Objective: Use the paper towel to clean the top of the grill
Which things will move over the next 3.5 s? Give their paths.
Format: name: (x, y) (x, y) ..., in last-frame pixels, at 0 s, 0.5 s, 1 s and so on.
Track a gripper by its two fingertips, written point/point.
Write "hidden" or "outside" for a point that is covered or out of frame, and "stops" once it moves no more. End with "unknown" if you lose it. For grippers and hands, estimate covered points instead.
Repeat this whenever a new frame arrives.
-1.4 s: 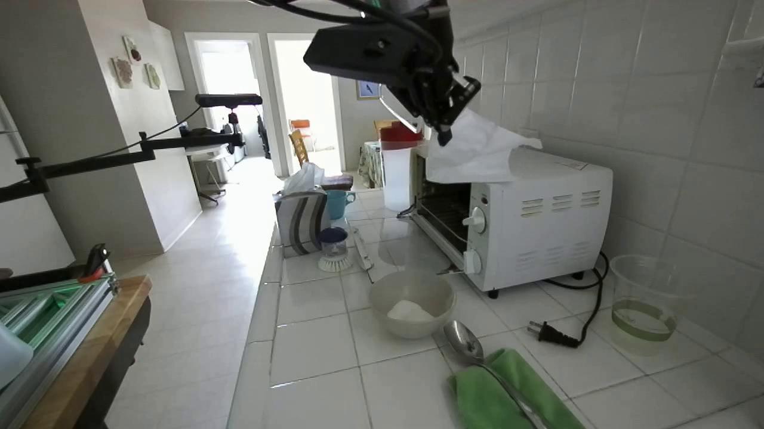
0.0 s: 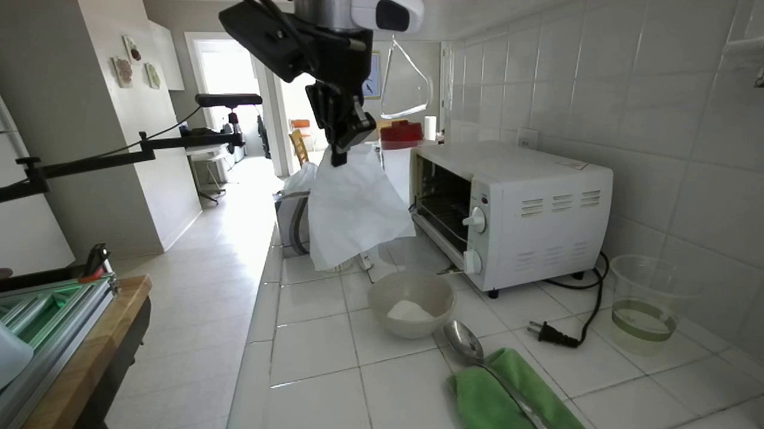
white paper towel: (353, 212) (311, 240) (316, 271) (344, 303) (345, 312) stops
gripper: (340, 166)/(339, 166) (297, 177)/(297, 177) (276, 239)/(275, 239) (335, 254)/(335, 253) stops

